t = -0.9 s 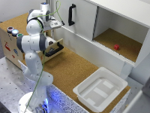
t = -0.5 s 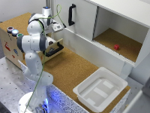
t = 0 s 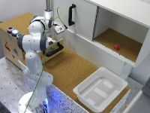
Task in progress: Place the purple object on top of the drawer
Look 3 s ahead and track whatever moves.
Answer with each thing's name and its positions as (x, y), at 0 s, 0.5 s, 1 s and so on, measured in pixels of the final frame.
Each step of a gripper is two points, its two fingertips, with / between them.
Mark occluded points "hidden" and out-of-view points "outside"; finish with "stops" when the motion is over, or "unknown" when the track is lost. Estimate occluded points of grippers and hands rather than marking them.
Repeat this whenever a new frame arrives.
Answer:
dark purple block: (51, 43) (51, 43) (51, 41) (50, 39) (50, 37) hidden hidden
gripper: (53, 36)/(47, 40) (55, 38)/(49, 42) (55, 40)/(51, 42) (54, 40)/(52, 41) (52, 34)/(50, 35) (46, 26)/(44, 28) (43, 24)/(40, 26)

